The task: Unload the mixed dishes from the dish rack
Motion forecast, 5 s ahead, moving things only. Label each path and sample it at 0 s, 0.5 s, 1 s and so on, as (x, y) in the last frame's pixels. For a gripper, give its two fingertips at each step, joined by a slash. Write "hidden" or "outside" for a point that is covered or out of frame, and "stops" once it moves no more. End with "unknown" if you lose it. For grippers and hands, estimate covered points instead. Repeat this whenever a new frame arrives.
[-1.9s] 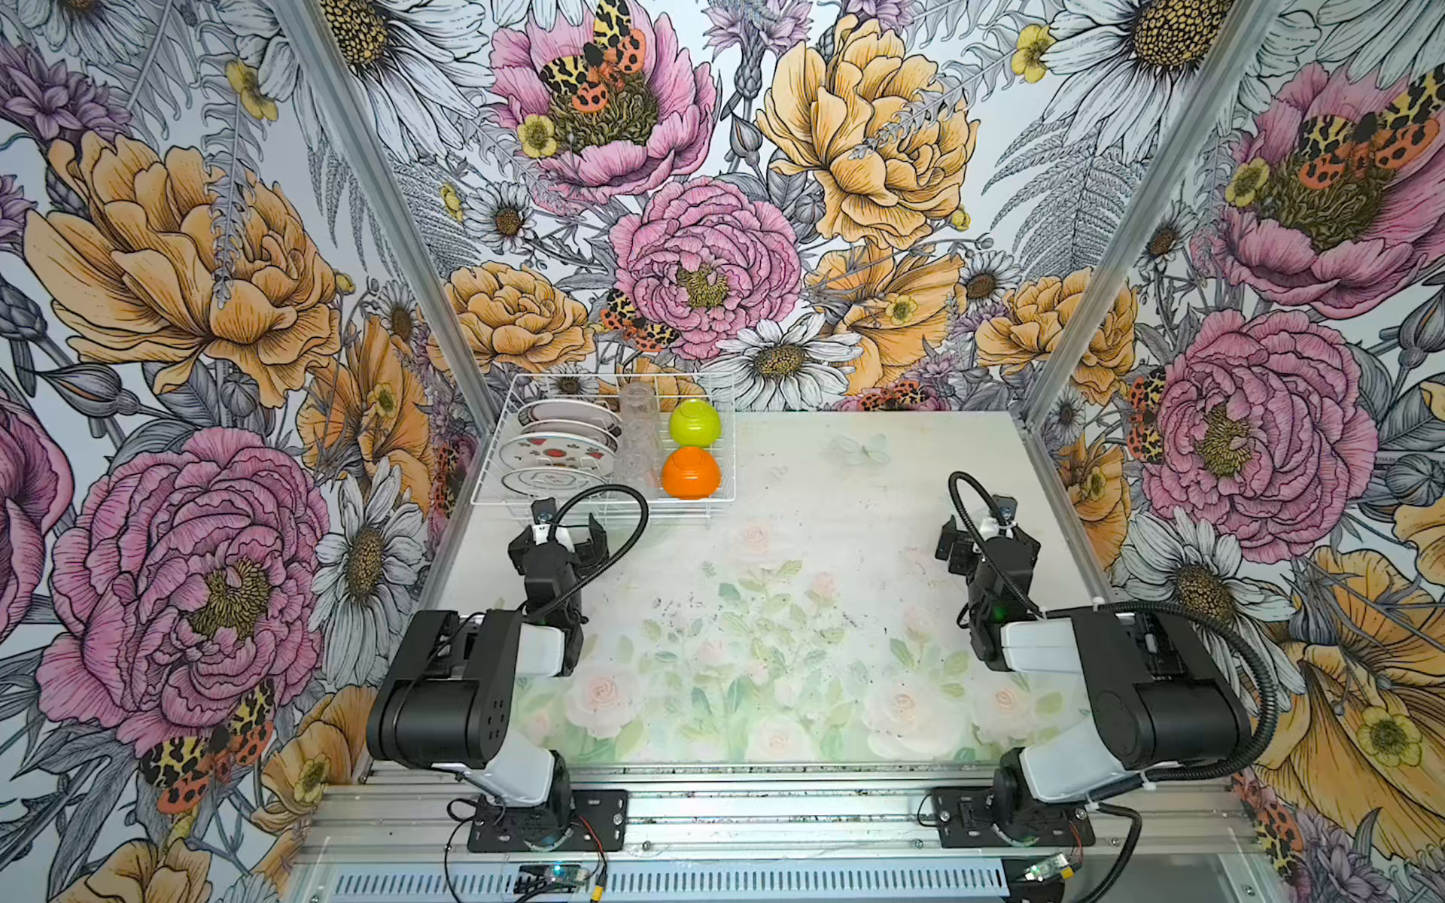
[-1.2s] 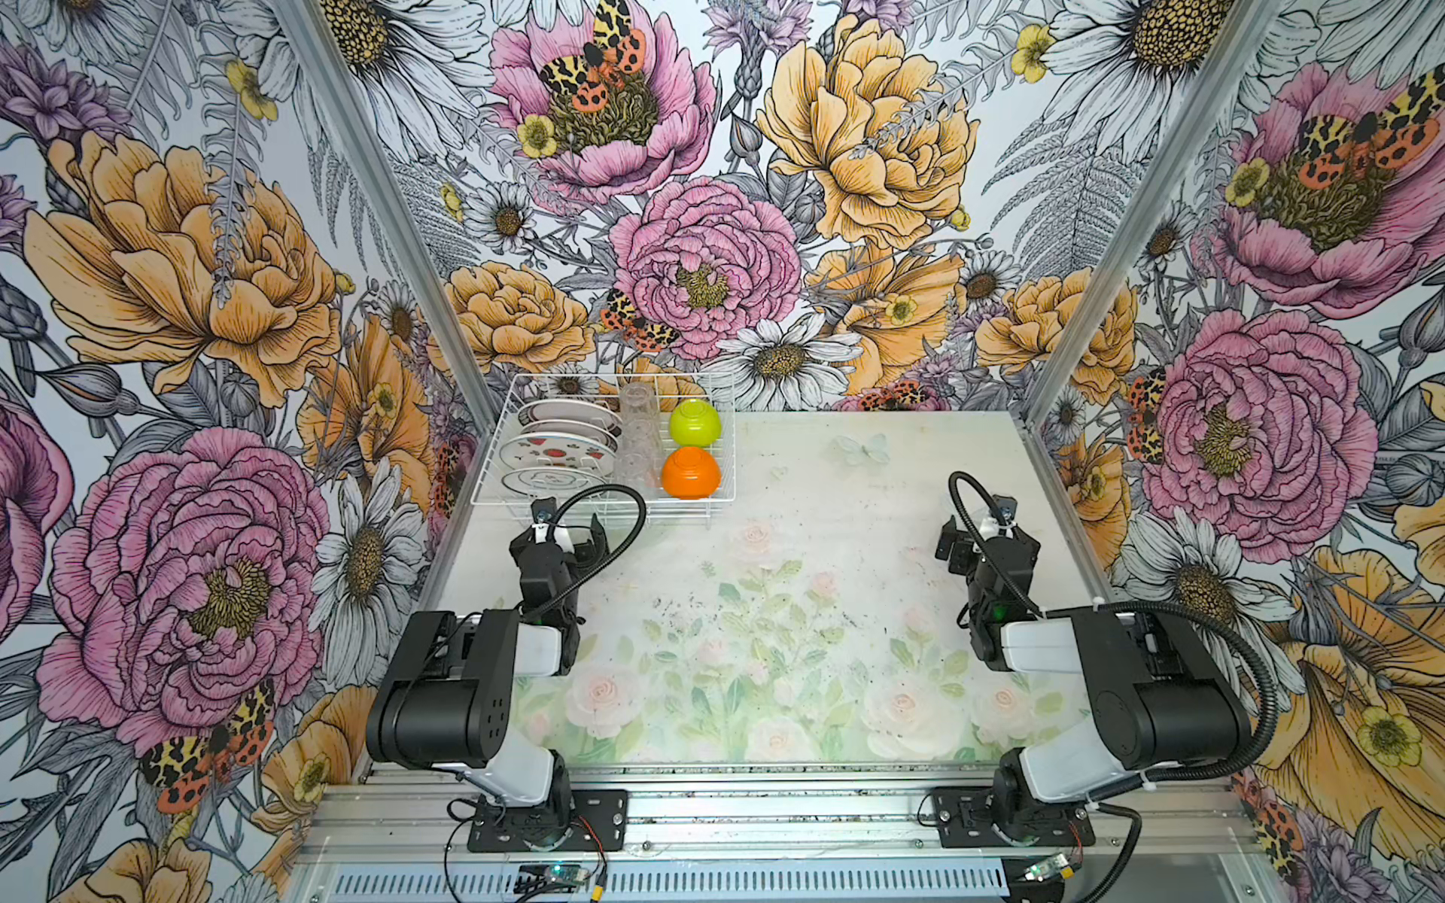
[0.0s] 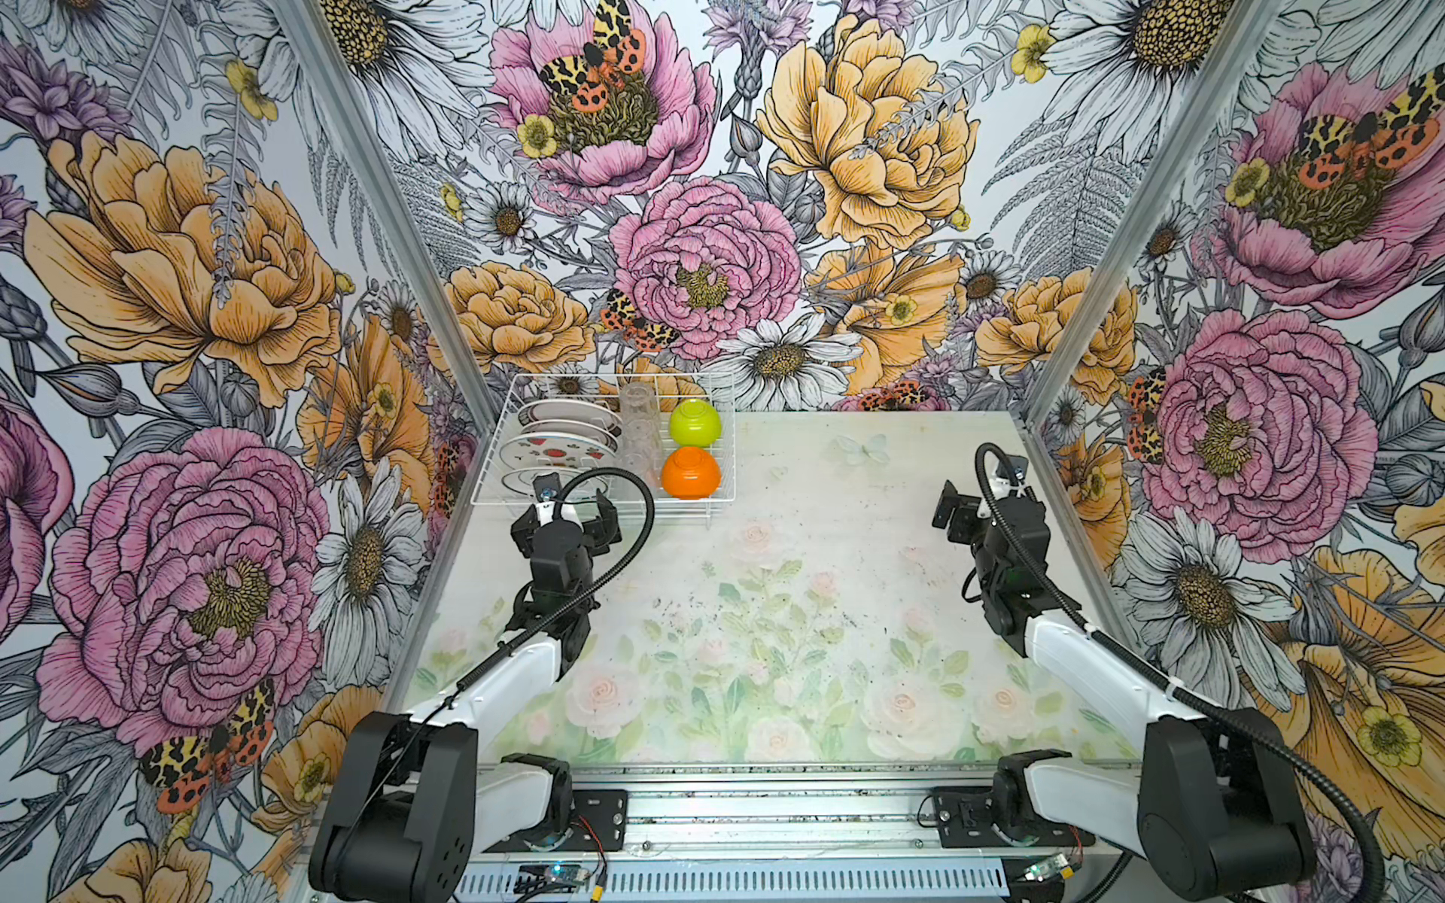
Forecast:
white wire dish rack: (610, 449) (610, 449) (610, 449) (615, 451) (623, 453) (705, 481) (771, 509) (785, 518) stops
white plate with thin black rim and characters: (551, 472) (551, 472) (551, 472) (556, 473) (566, 476) (641, 494) (703, 517) (717, 524) stops
watermelon pattern plate: (558, 454) (558, 454) (558, 454) (563, 455) (571, 457) (649, 475) (713, 492) (728, 498) stops
plate with dark patterned rim: (569, 424) (569, 424) (569, 424) (574, 425) (582, 426) (666, 446) (735, 465) (751, 471) stops
lime green bowl: (695, 422) (695, 422) (695, 422) (700, 424) (709, 426) (792, 461) (862, 497) (876, 507) stops
orange bowl: (691, 472) (691, 472) (691, 472) (695, 473) (702, 476) (777, 515) (835, 555) (848, 564) stops
clear glass: (639, 402) (639, 402) (639, 402) (644, 403) (652, 406) (740, 433) (812, 459) (828, 466) stops
clear glass: (641, 433) (641, 433) (641, 433) (646, 435) (654, 437) (735, 468) (800, 498) (813, 507) stops
clear glass: (639, 472) (639, 472) (639, 472) (643, 473) (650, 474) (720, 506) (777, 537) (788, 545) stops
left gripper: (533, 506)/(601, 492) (625, 480)/(668, 471) (708, 475)/(732, 471) (745, 480)/(761, 478) (755, 482)/(769, 480) (831, 536)/(843, 536) (896, 577)/(908, 579) (807, 507)/(825, 511) (679, 473)/(696, 477) (641, 478)/(654, 481) (648, 470)/(660, 472)
right gripper: (946, 483)/(1009, 488) (856, 488)/(882, 507) (839, 505)/(850, 532) (863, 520)/(873, 550) (883, 530)/(890, 559) (924, 548)/(926, 577) (942, 564)/(940, 591) (915, 555)/(921, 580) (896, 544)/(906, 567) stops

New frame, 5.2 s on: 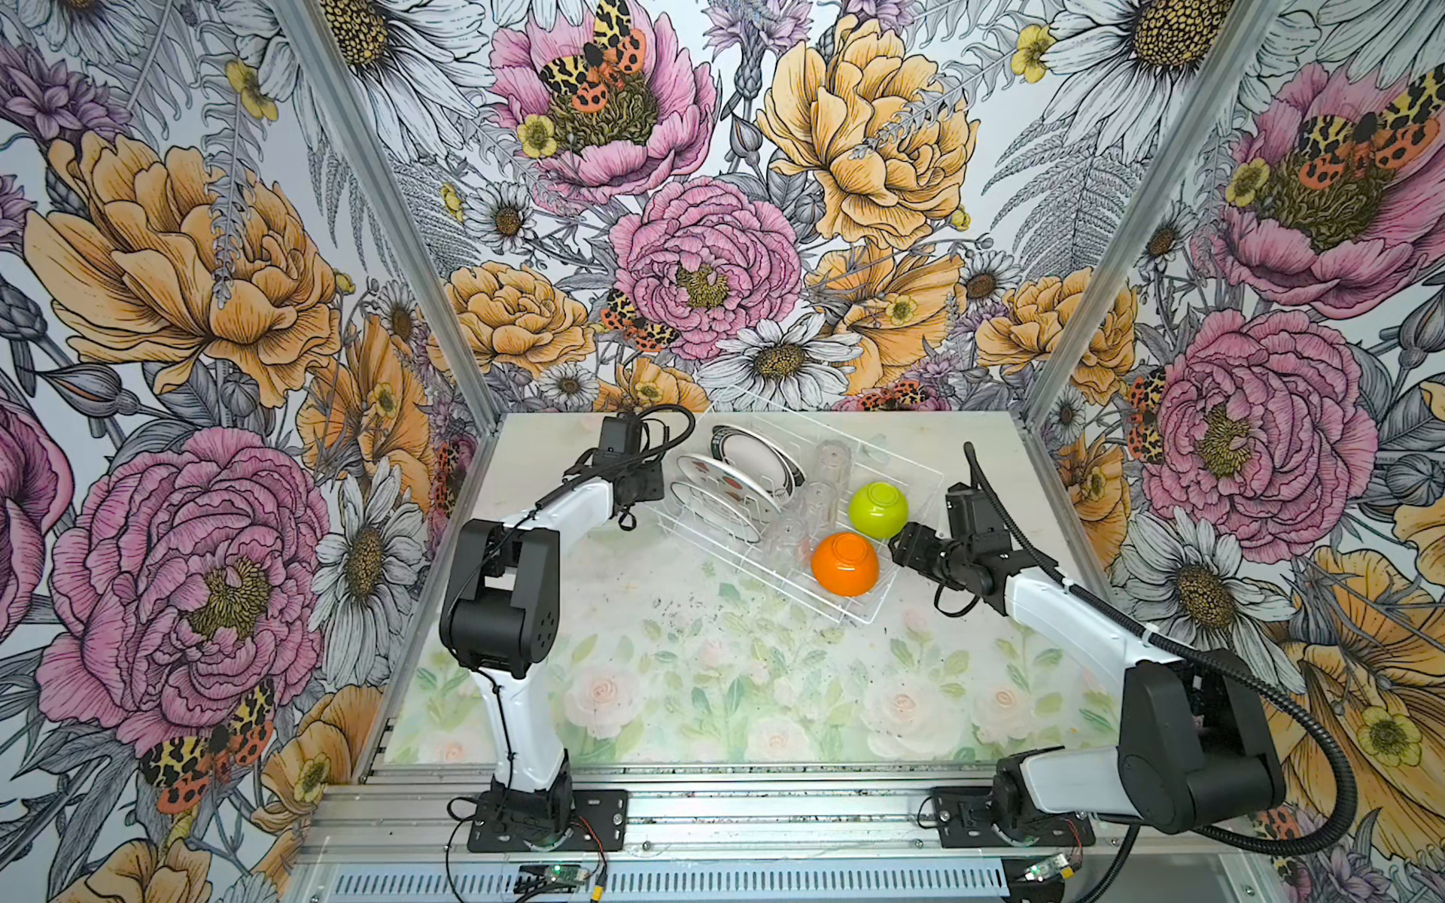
white wire dish rack: (786, 517) (789, 520) (792, 524) (785, 528) (772, 529) (770, 533) (773, 540) stops
white plate with thin black rim and characters: (716, 512) (719, 531) (722, 549) (721, 570) (716, 577) (718, 583) stops
watermelon pattern plate: (727, 490) (728, 505) (729, 519) (723, 539) (716, 545) (718, 551) (719, 557) stops
plate with dark patterned rim: (756, 465) (748, 474) (741, 483) (727, 500) (716, 507) (716, 511) (719, 517) stops
lime green bowl: (878, 510) (874, 505) (869, 499) (851, 496) (840, 495) (838, 497) (844, 506) (849, 514) stops
clear glass: (833, 465) (824, 466) (815, 467) (794, 475) (783, 477) (781, 479) (786, 486) stops
clear glass: (813, 503) (812, 507) (811, 510) (802, 517) (792, 520) (793, 522) (798, 531) (802, 539) stops
clear glass: (786, 542) (794, 549) (802, 555) (802, 567) (797, 569) (799, 574) (802, 582) (805, 591) (806, 594) (806, 594) hidden
left gripper: (650, 465)/(662, 467) (649, 499)/(660, 501) (648, 533)/(659, 535) (644, 594)/(656, 596) (640, 614)/(652, 616) (646, 621)/(658, 623) (656, 620)/(668, 621) (665, 619)/(678, 619) (675, 601)/(691, 598) (698, 591)/(716, 587) (676, 577)/(695, 571)
right gripper: (890, 542)/(894, 558) (893, 532)/(895, 547) (896, 521)/(896, 537) (890, 514)/(893, 530) (887, 513)/(889, 529) (896, 527)/(897, 545) (898, 544)/(900, 564) (900, 561)/(904, 583) (887, 547)/(898, 578) (815, 576)/(840, 610) (771, 591)/(801, 623)

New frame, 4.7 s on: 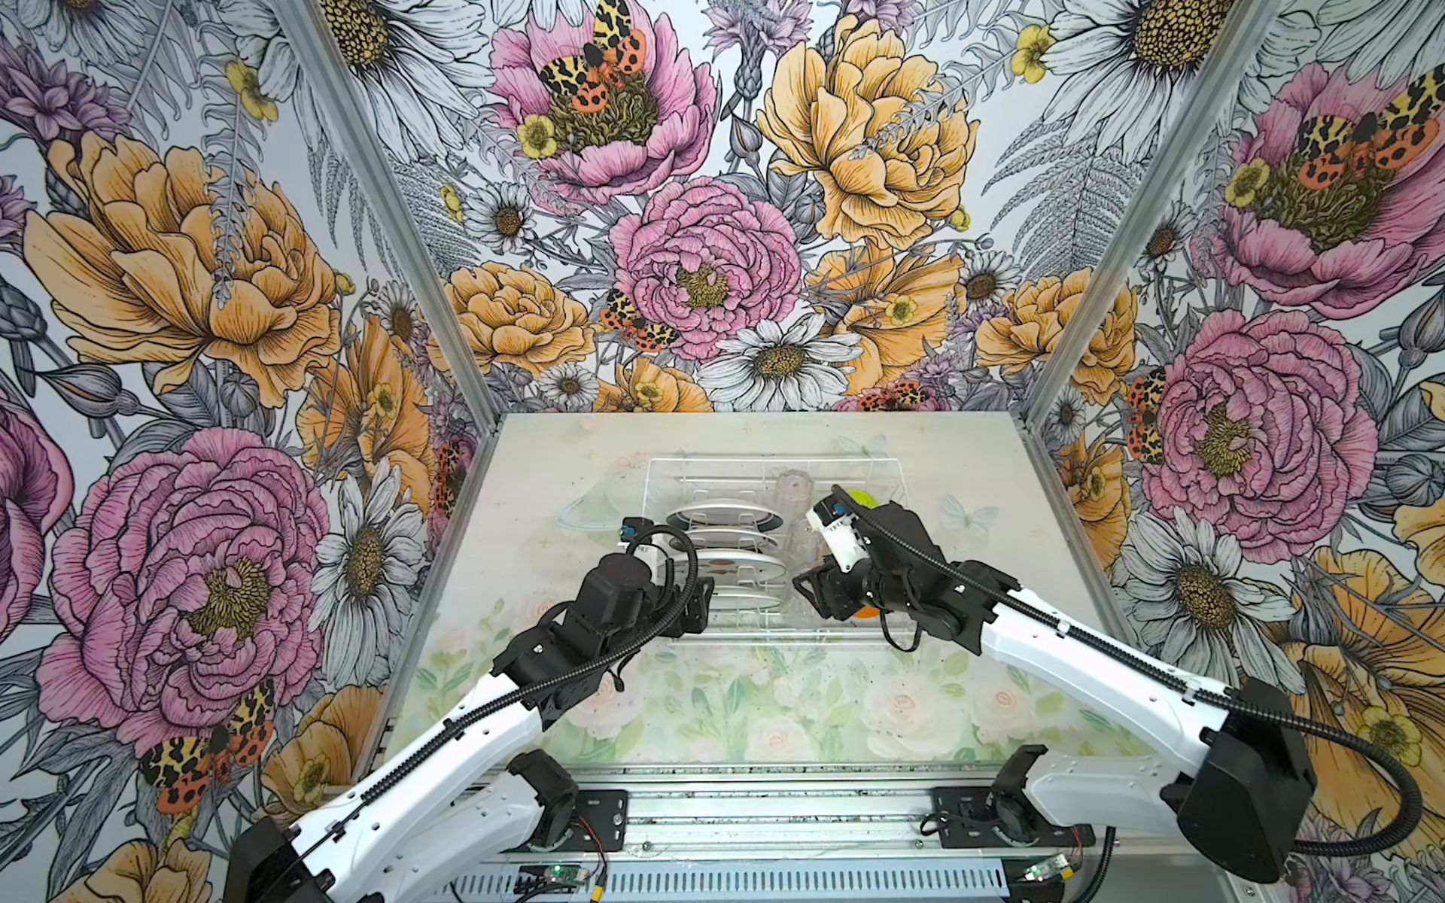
white plate with thin black rim and characters: (720, 594) (720, 594) (720, 594) (720, 593) (721, 590) (722, 587) (722, 585) (720, 587) (718, 589) (716, 587) (726, 559)
left gripper: (695, 585)/(716, 580) (666, 573)/(684, 567) stops
right gripper: (795, 580)/(822, 614) (759, 596)/(790, 628) (755, 592)/(785, 625) (752, 587)/(780, 621) (754, 582)/(777, 616) (755, 577)/(774, 611) (756, 576)/(771, 608) (754, 585)/(766, 609) (752, 593)/(761, 609) (752, 594)/(761, 610) (770, 574)/(778, 587)

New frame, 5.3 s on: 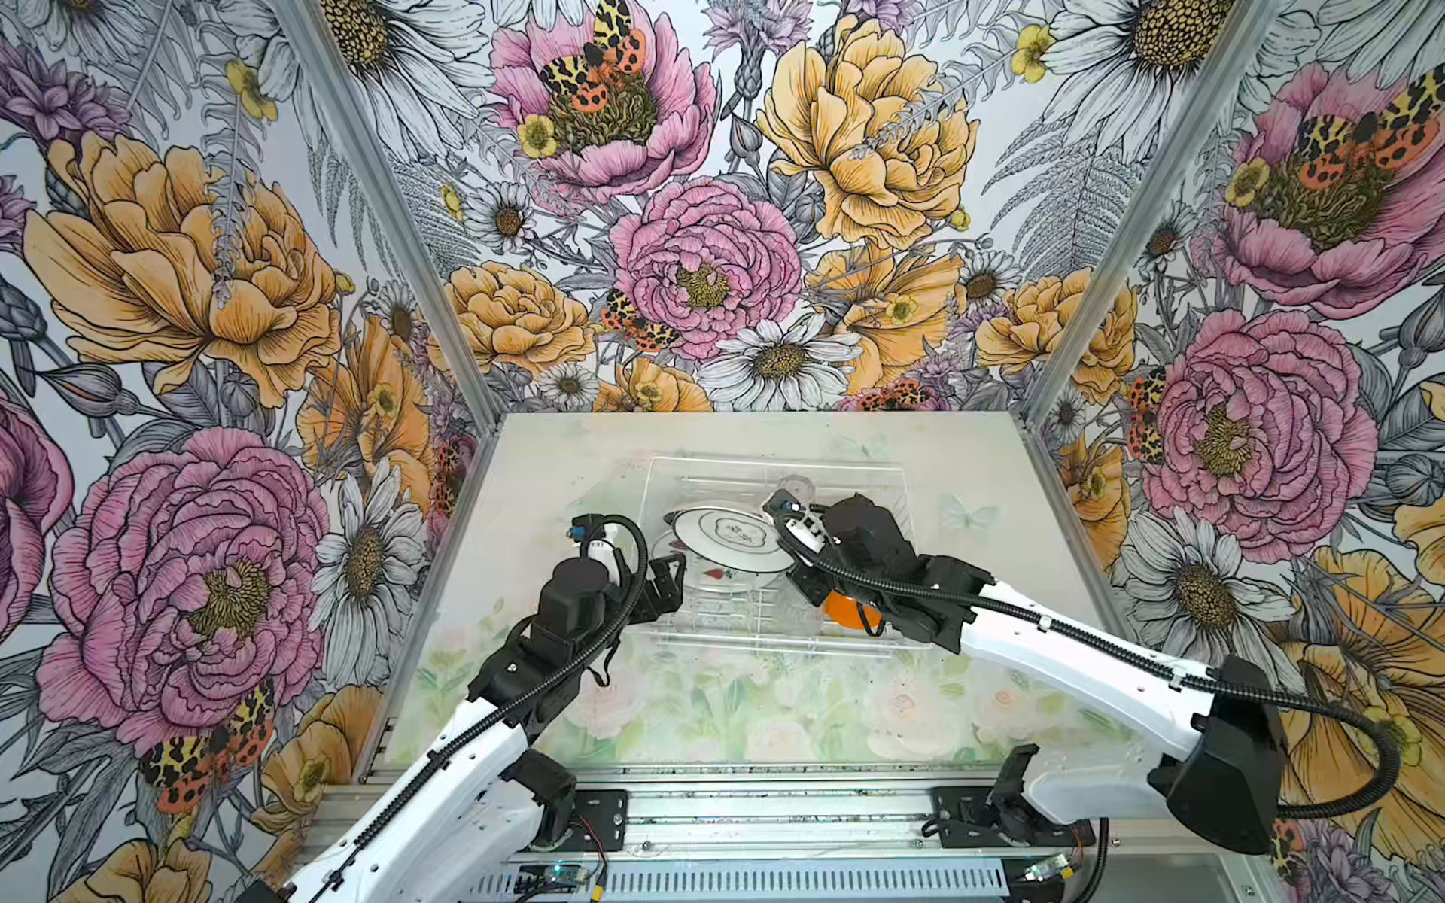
white plate with thin black rim and characters: (734, 540) (756, 483) (773, 445) (771, 442) (763, 437) (761, 422) (766, 439) (697, 437) (609, 430) (570, 454) (545, 496)
left gripper: (664, 562)/(684, 555) (675, 517)/(707, 521) (699, 501)/(734, 496) (716, 479)/(747, 476) (730, 457)/(740, 459) (718, 438)/(725, 442) (724, 453)/(732, 458) (661, 455)/(669, 461) (580, 454)/(587, 461) (546, 479)/(554, 485) (525, 521)/(535, 528)
right gripper: (783, 560)/(790, 571) (799, 503)/(806, 512) (808, 479)/(813, 488) (802, 479)/(809, 488) (794, 474)/(801, 485) (792, 461)/(799, 470) (781, 474)/(801, 507) (789, 486)/(811, 529) (801, 499)/(824, 547) (806, 503)/(830, 553) (810, 506)/(836, 556)

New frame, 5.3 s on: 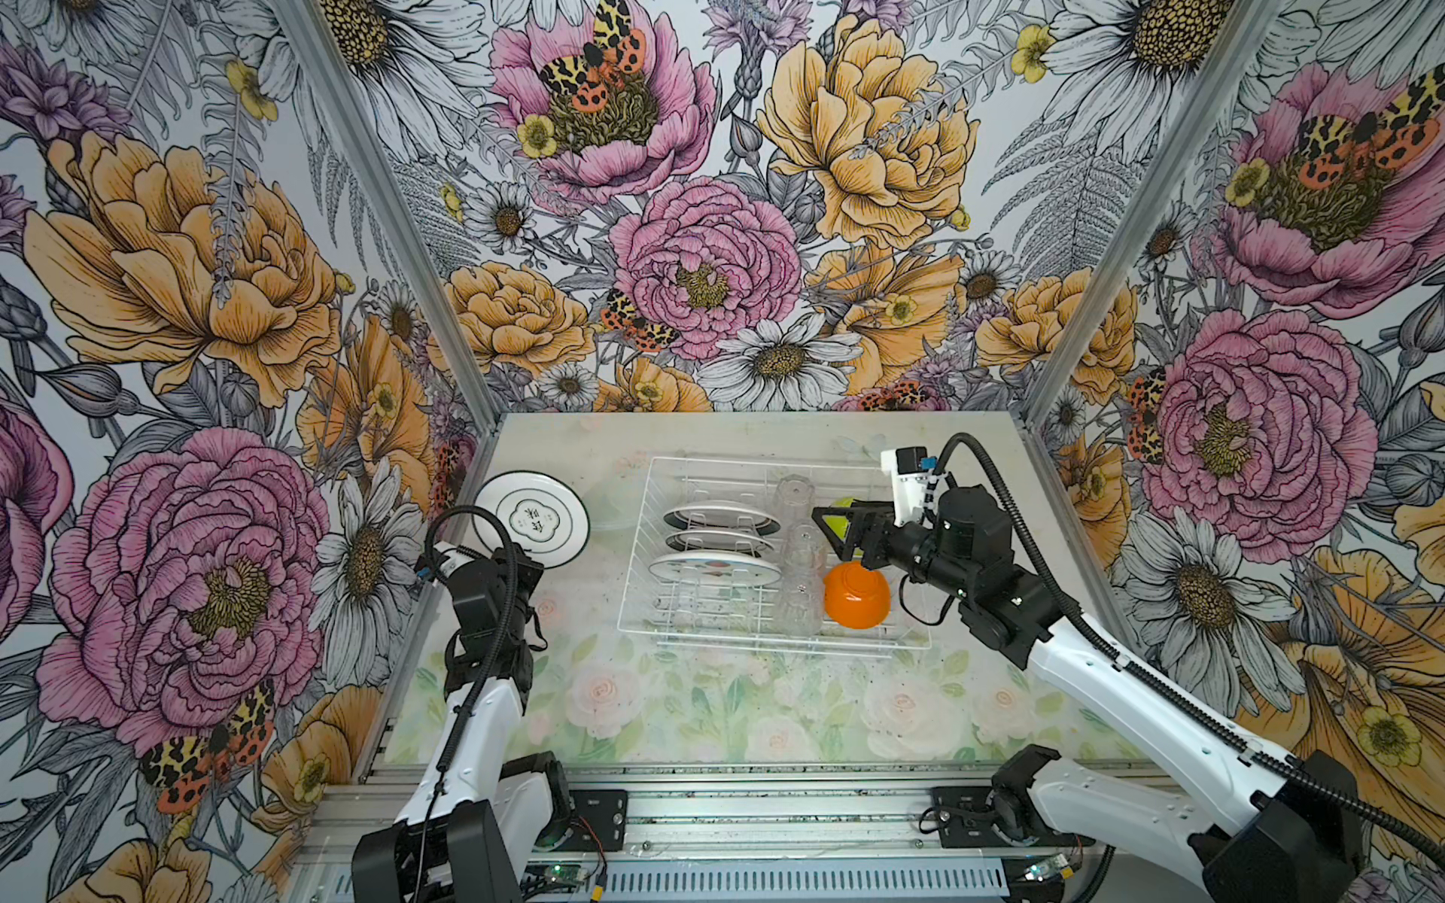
white plate with thin black rim and characters: (531, 521) (555, 555) (569, 562) stops
left gripper: (513, 546)/(524, 553) (531, 571)/(542, 578) (542, 567)/(558, 578) (546, 553)/(576, 576) (550, 551)/(580, 576) (592, 547)/(618, 572) (615, 548)/(628, 582) (619, 549)/(628, 585) stops
right gripper: (813, 508)/(840, 558) (806, 515)/(831, 560) (808, 524)/(829, 564) (806, 530)/(827, 568) (784, 543)/(806, 580) (754, 564)/(780, 600) (738, 571)/(765, 605) (736, 571)/(765, 605) (740, 568)/(756, 589) (747, 567)/(759, 583) (755, 567)/(765, 580)

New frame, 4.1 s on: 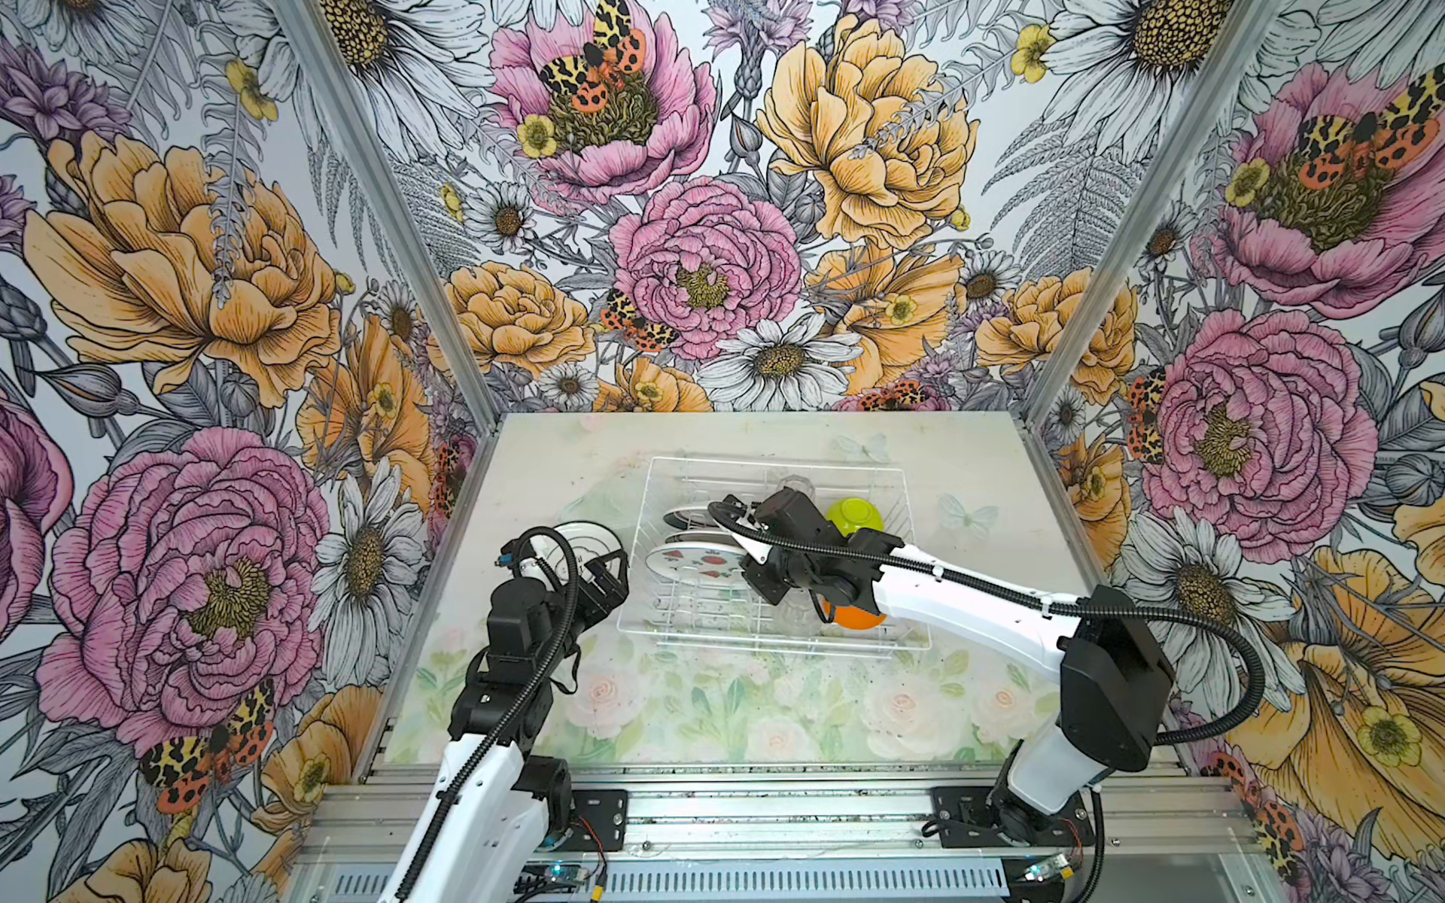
watermelon pattern plate: (711, 562) (716, 560) (722, 557) (730, 547) (743, 524) (752, 501) (765, 476) (774, 458) (772, 445) (754, 433) (743, 429)
lime green bowl: (851, 526) (858, 540) (865, 554) (870, 563) stops
orange bowl: (856, 594) (854, 608) (852, 622) stops
clear glass: (795, 499) hidden hidden hidden hidden hidden (820, 519) stops
left gripper: (619, 549)/(628, 585) (623, 551)/(631, 587) (627, 554)/(635, 590) (634, 557)/(640, 593) (642, 560)/(647, 596) (647, 560)/(650, 596) (653, 555)/(653, 594) (673, 519)/(668, 562) (704, 481)/(698, 521) (729, 458)/(722, 488) (729, 445)/(734, 454)
right gripper: (741, 567)/(754, 585) (748, 567)/(760, 582) (756, 567)/(766, 579) (769, 559)/(778, 571) (787, 540)/(795, 551) (799, 517)/(806, 528) (813, 488)/(820, 499) (822, 472)/(829, 483) (817, 465)/(824, 474) (799, 461)/(804, 470) (788, 458)/(792, 467)

